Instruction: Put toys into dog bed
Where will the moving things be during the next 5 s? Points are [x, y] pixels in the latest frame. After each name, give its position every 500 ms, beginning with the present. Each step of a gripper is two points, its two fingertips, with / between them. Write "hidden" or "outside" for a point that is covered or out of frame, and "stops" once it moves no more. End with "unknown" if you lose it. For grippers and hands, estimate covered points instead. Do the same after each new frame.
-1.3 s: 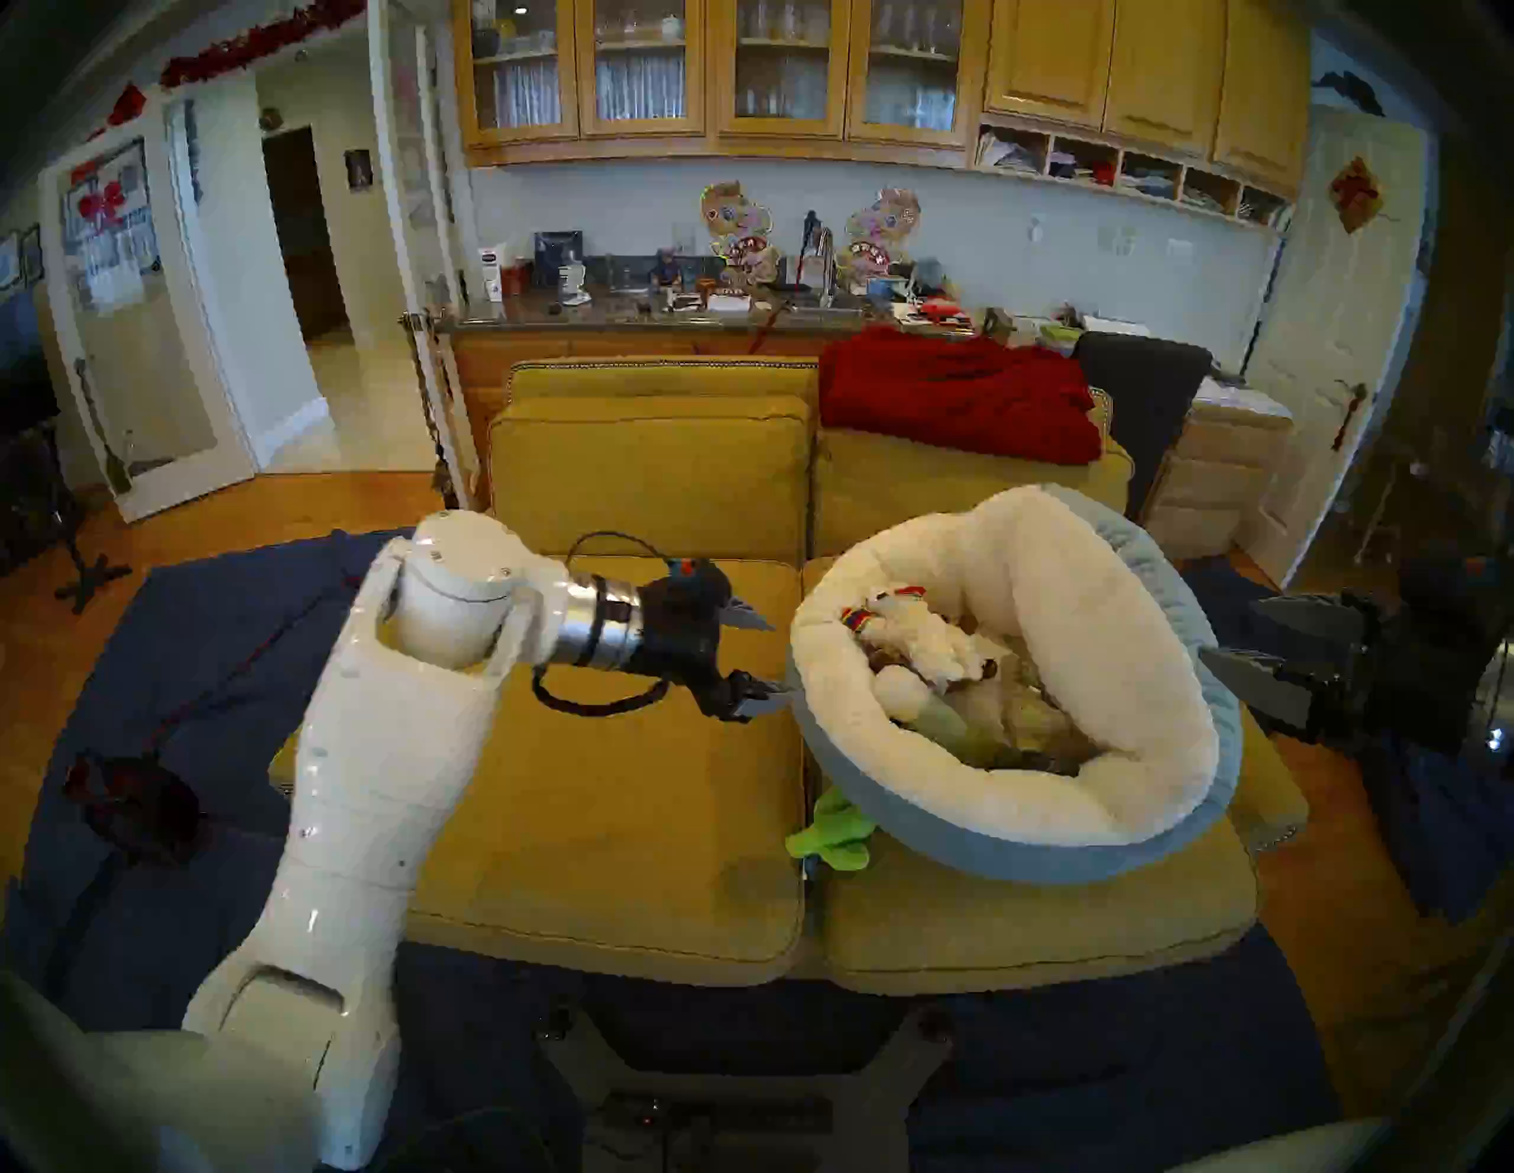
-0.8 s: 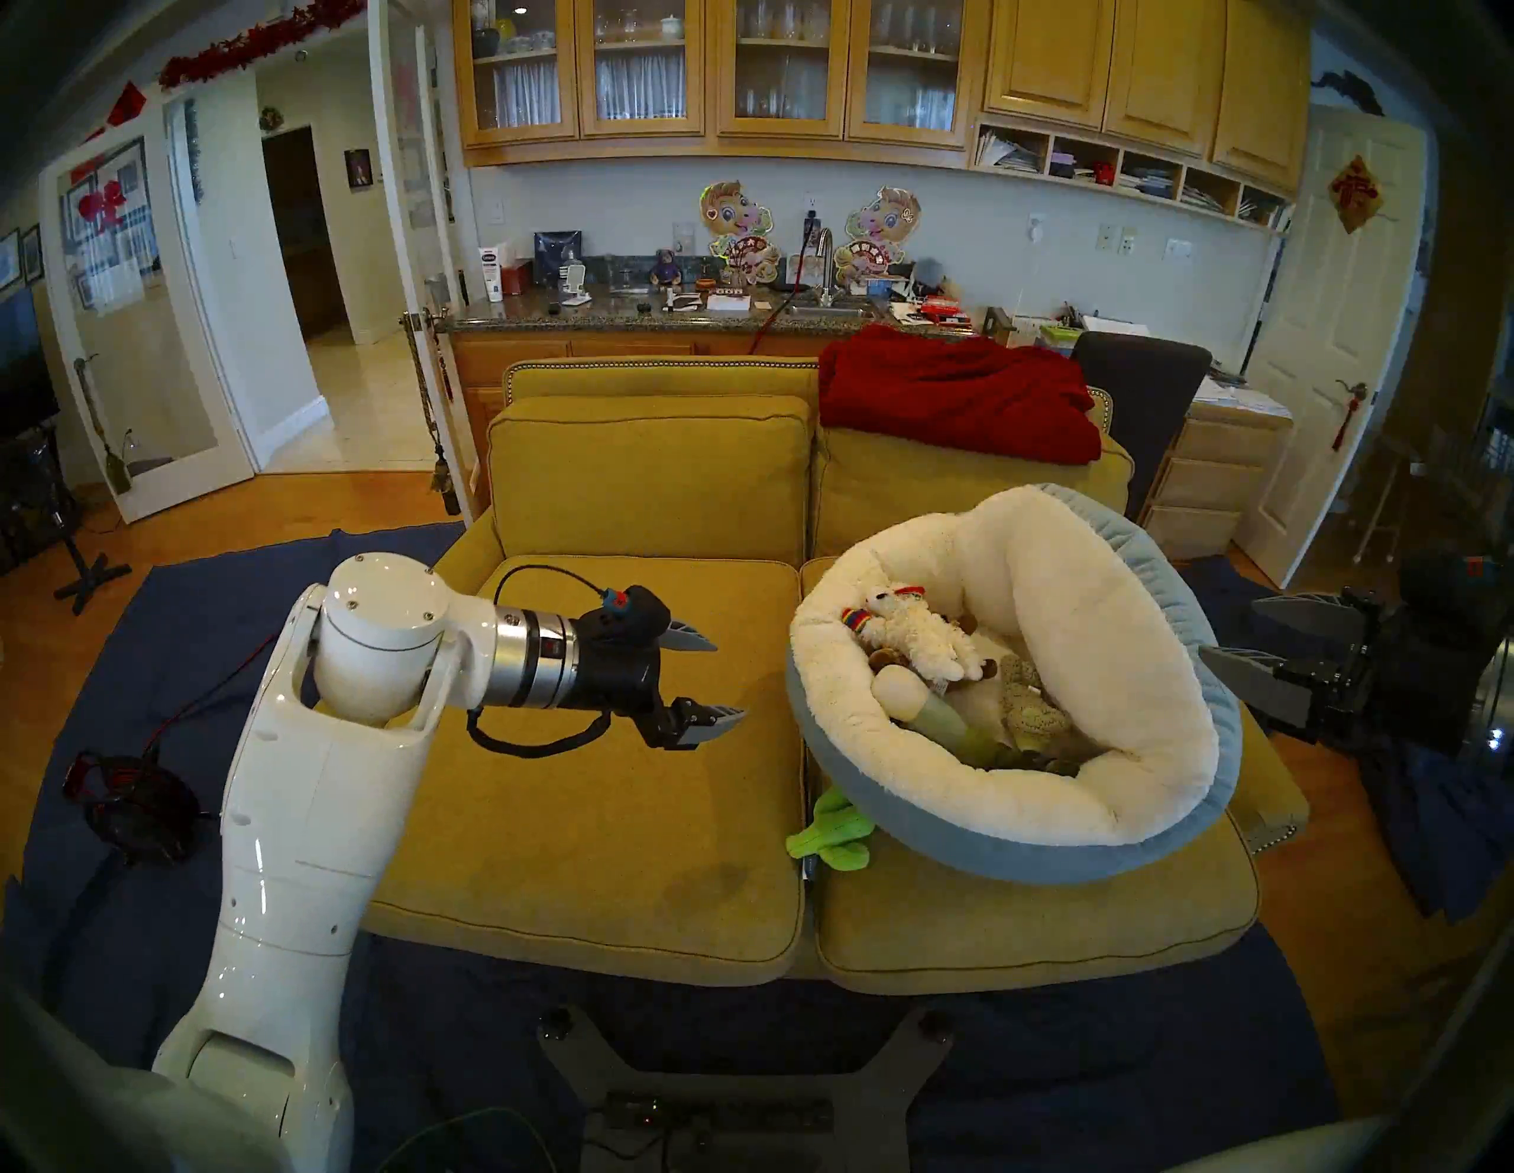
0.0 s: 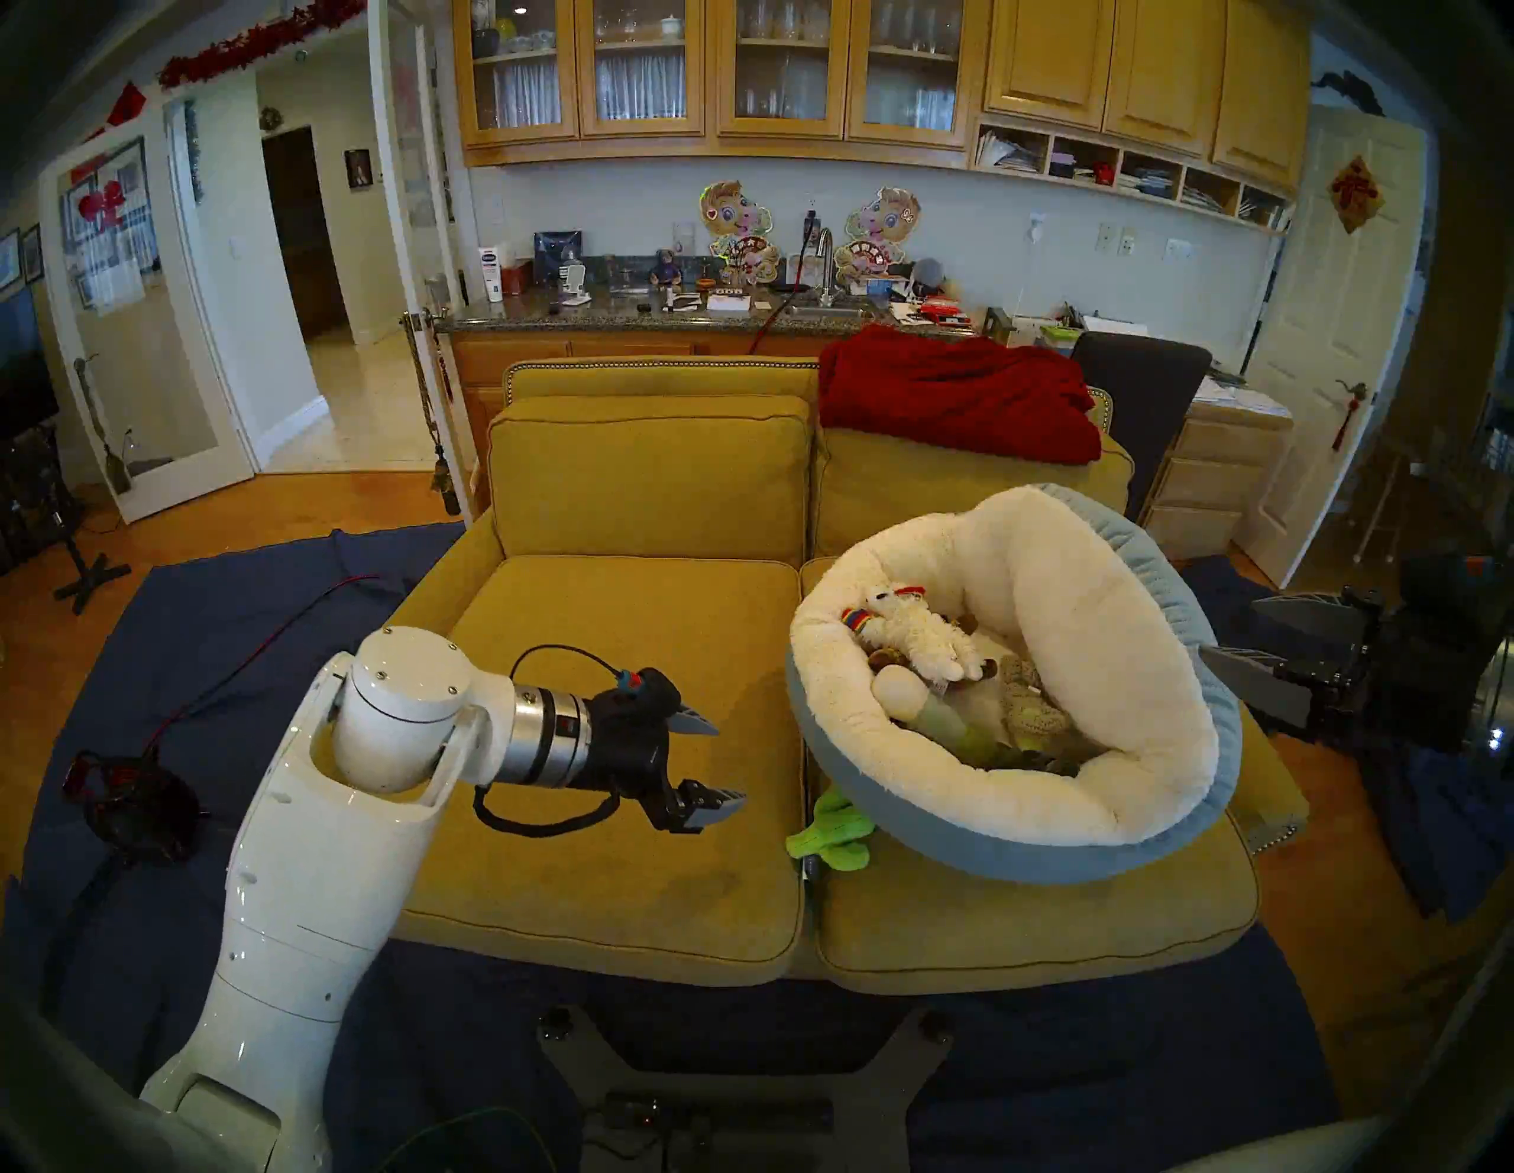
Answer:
green plush toy: [833, 832] [833, 832] [833, 832] [833, 832] [833, 832] [833, 832] [833, 832] [826, 813] [773, 722] [741, 639] [807, 603]
robot's left gripper: [687, 725]/[715, 788] [715, 763]/[741, 826] [763, 767]/[789, 828] [781, 774]/[806, 836] [771, 787]/[796, 846] [780, 805]/[803, 866] [774, 812]/[796, 871] [781, 815]/[782, 818] [720, 714]/[721, 717] [674, 641]/[675, 643] [752, 605]/[753, 608]

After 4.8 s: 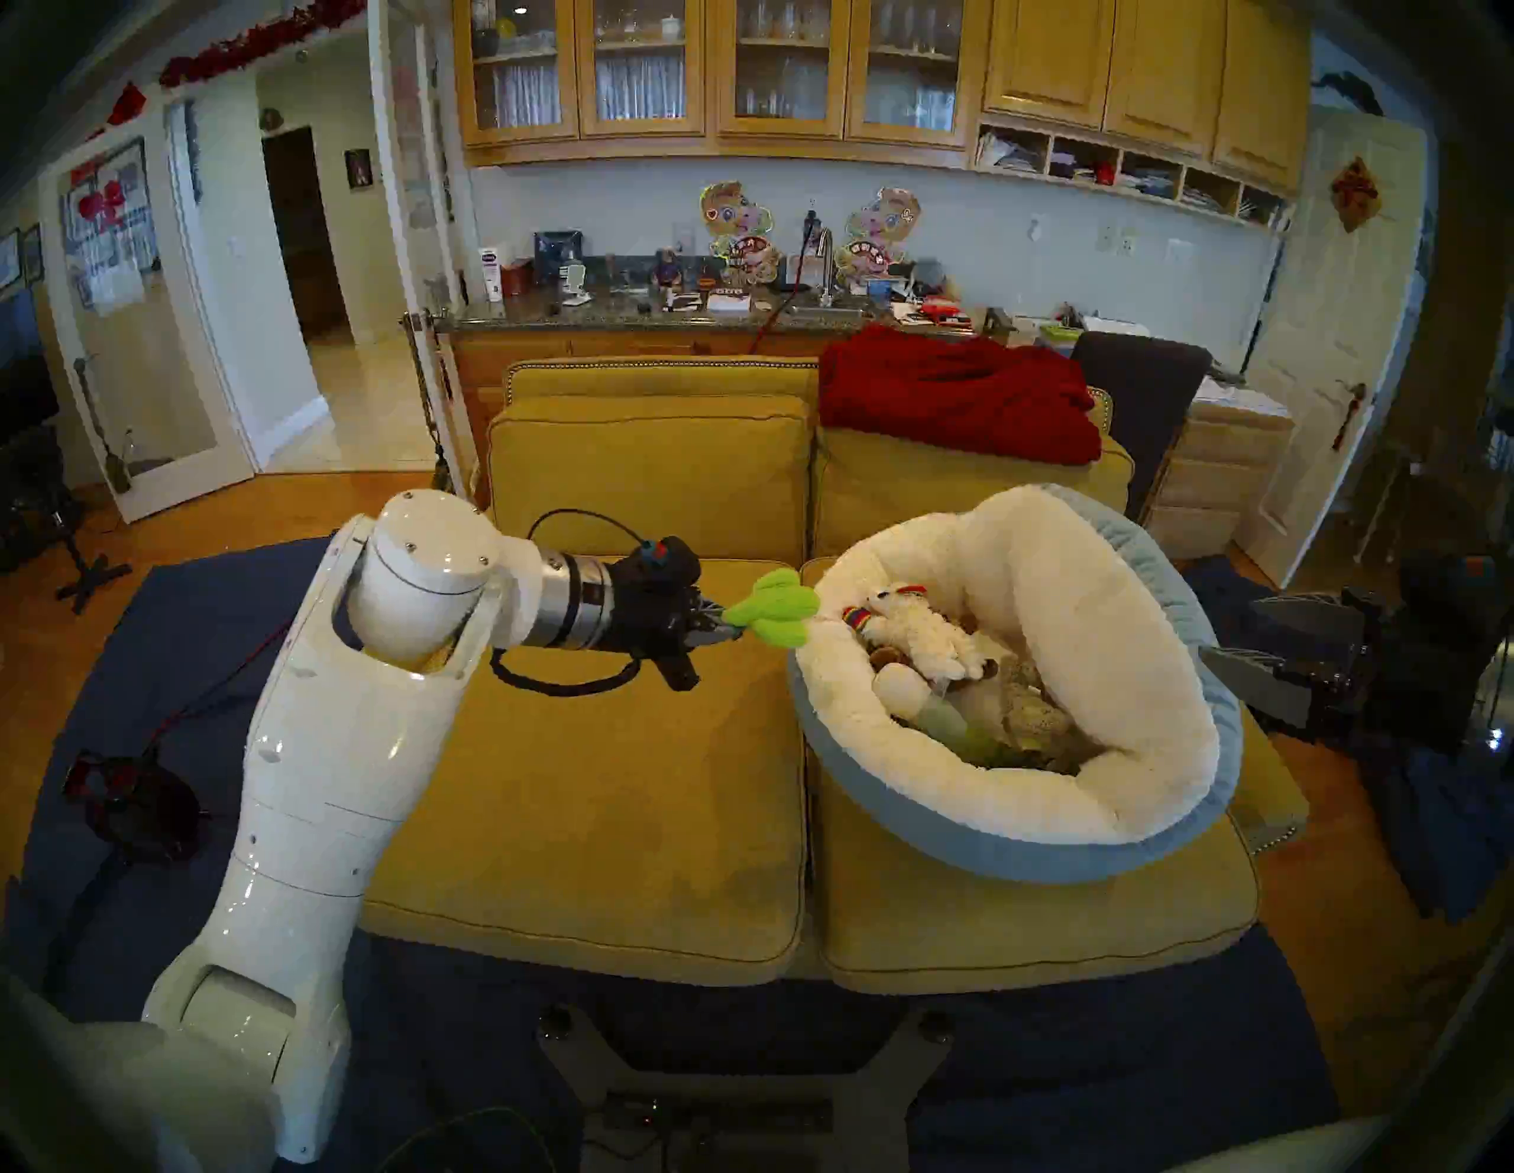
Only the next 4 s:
green plush toy: [771, 610] [860, 592] [911, 609] [952, 633] [978, 647] stops
robot's left gripper: [713, 617]/[714, 619] [805, 596]/[806, 598] [891, 603]/[892, 605] [926, 586]/[928, 588] [923, 539]/[949, 606] [787, 552]/[812, 614] [652, 561]/[690, 611] [604, 593]/[653, 627] [587, 576]/[643, 603]

